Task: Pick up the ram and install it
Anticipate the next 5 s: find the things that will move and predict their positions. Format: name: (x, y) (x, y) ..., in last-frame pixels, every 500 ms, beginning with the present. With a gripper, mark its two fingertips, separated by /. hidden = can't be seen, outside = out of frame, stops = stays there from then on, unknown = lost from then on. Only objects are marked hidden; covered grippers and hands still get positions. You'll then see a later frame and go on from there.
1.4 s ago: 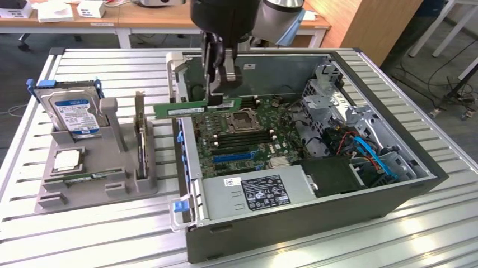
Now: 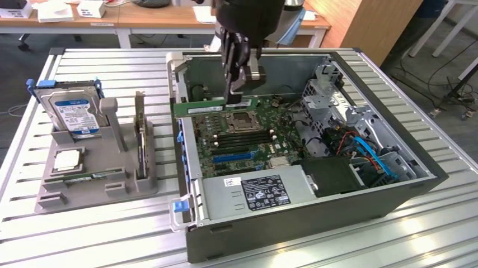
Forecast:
green RAM stick: (216, 106) (223, 105) (231, 105) (238, 104) (246, 104) (252, 103) (257, 103) (263, 103) (266, 103) (265, 101) (263, 97)
gripper: (209, 111)/(209, 111) (216, 111)/(216, 111) (223, 111)/(223, 111) (231, 111)/(231, 112) (239, 111)/(239, 112) (247, 111)/(247, 112) (255, 111)/(255, 112) (261, 111)/(261, 111) (264, 111)/(264, 111) (263, 110)/(264, 110) (263, 105)/(263, 105)

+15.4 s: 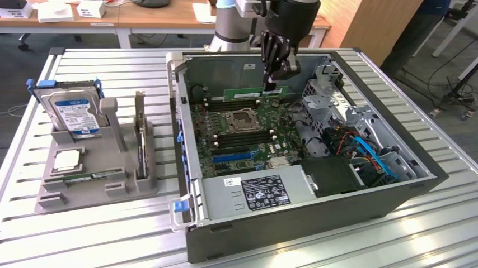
green RAM stick: (256, 94) (256, 94) (256, 95) (256, 95) (255, 96) (254, 98) (254, 100) (253, 102) (253, 104) stops
gripper: (263, 102)/(263, 102) (263, 102)/(263, 102) (263, 102)/(263, 102) (263, 102)/(263, 102) (263, 104)/(263, 104) (262, 106)/(262, 106) (262, 108)/(262, 109) (262, 111)/(262, 111) (261, 113)/(261, 113) stops

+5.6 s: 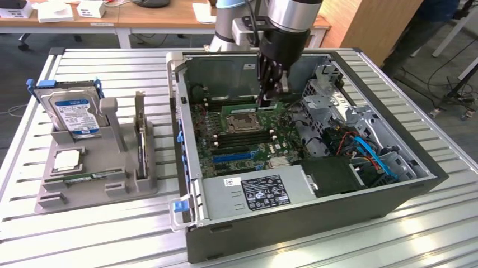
green RAM stick: (252, 110) (252, 112) (252, 113) (252, 115) (252, 115) (252, 116) (251, 117) stops
gripper: (260, 119)/(260, 119) (260, 120)/(260, 120) (260, 122)/(260, 122) (260, 123)/(260, 123) (260, 124)/(260, 125) (259, 126)/(259, 126) (259, 127)/(259, 127) (259, 128)/(259, 128) stops

